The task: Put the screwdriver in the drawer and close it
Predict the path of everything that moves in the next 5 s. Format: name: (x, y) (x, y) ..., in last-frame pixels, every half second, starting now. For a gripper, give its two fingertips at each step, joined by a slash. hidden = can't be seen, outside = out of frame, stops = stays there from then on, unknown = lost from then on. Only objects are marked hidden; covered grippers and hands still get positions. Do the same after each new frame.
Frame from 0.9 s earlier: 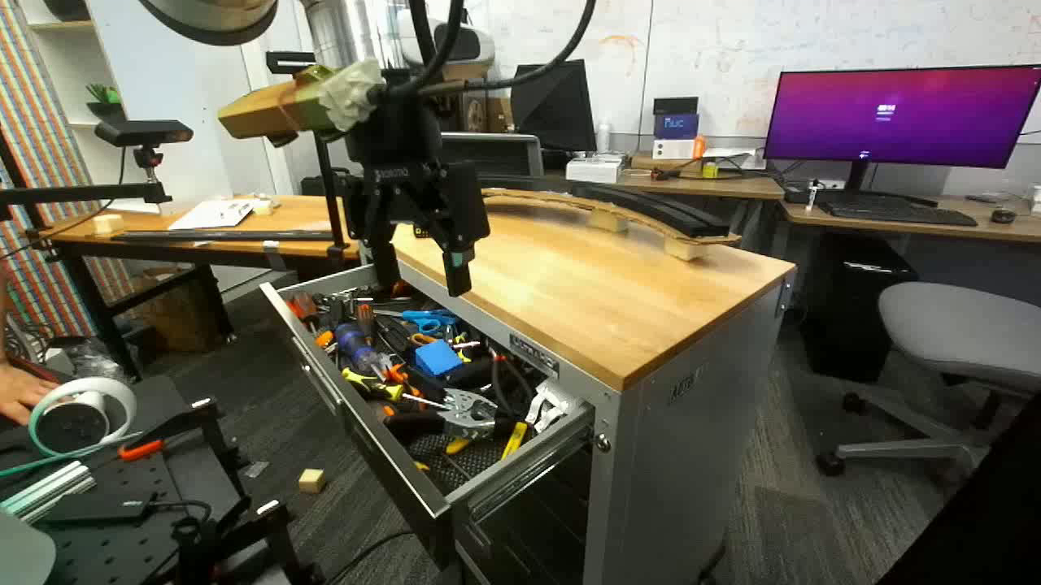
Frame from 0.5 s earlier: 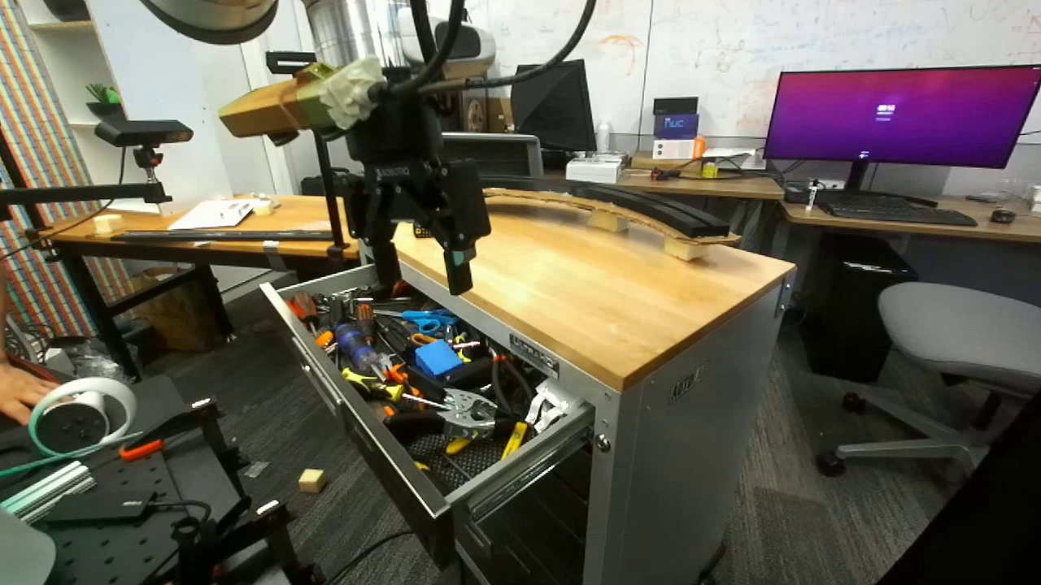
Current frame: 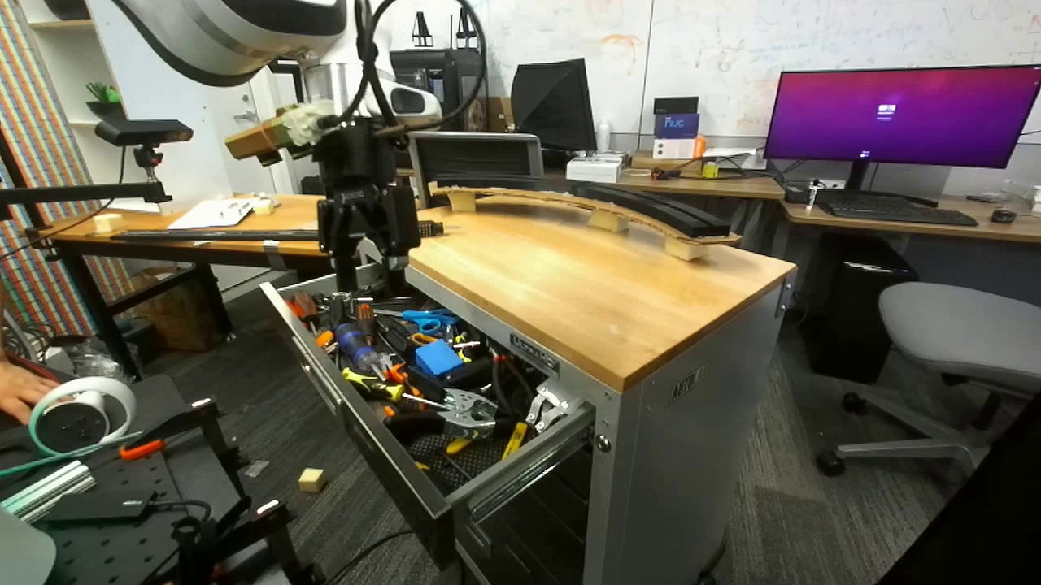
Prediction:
black and yellow stubby screwdriver: (431, 229) (431, 229) (431, 229) (431, 229) (431, 229) (428, 231) (421, 237) (396, 256) (370, 282) (403, 312) (424, 324)
gripper: (397, 294)/(351, 293) (347, 243)/(322, 253) (374, 232)/(348, 235) (403, 228)/(378, 230) (425, 215)/(404, 215) (438, 227)/(423, 226) (433, 230)/(425, 231) (413, 248)/(400, 252) (383, 281)/(366, 287) (409, 265)/(377, 286) (419, 292)/(367, 324)

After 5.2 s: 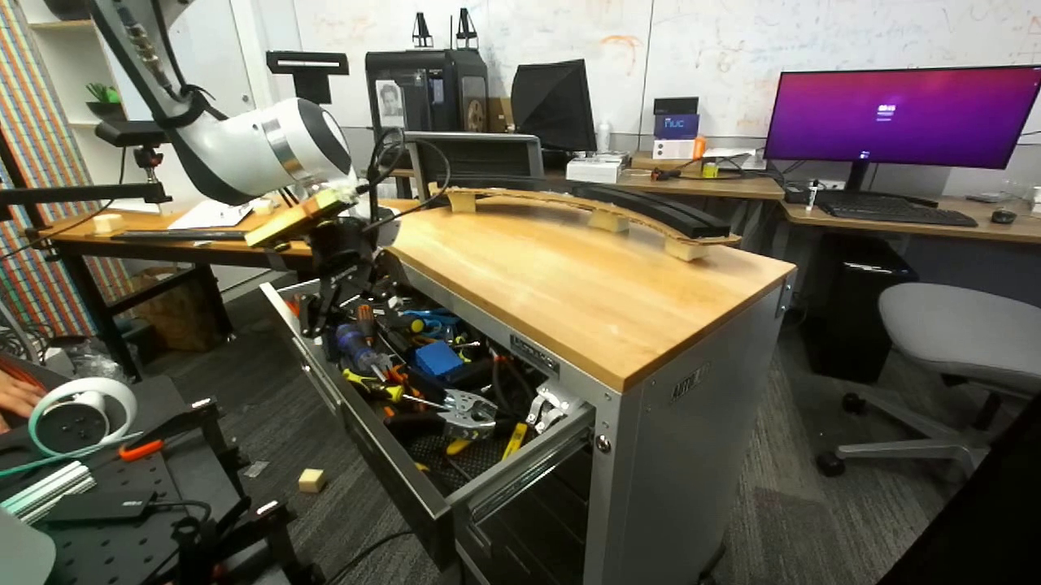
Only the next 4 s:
black-fronted metal tool drawer: (420, 393) (420, 393) (420, 393) (420, 393) (457, 389) (476, 379) (483, 373) stops
gripper: (397, 328)/(341, 359) (286, 441)/(237, 448) (256, 486)/(249, 474) (327, 423)/(326, 420) (390, 404)/(390, 402) (453, 383)/(452, 381) (480, 360)/(480, 358) (478, 353)/(476, 343) (435, 356)/(419, 352)

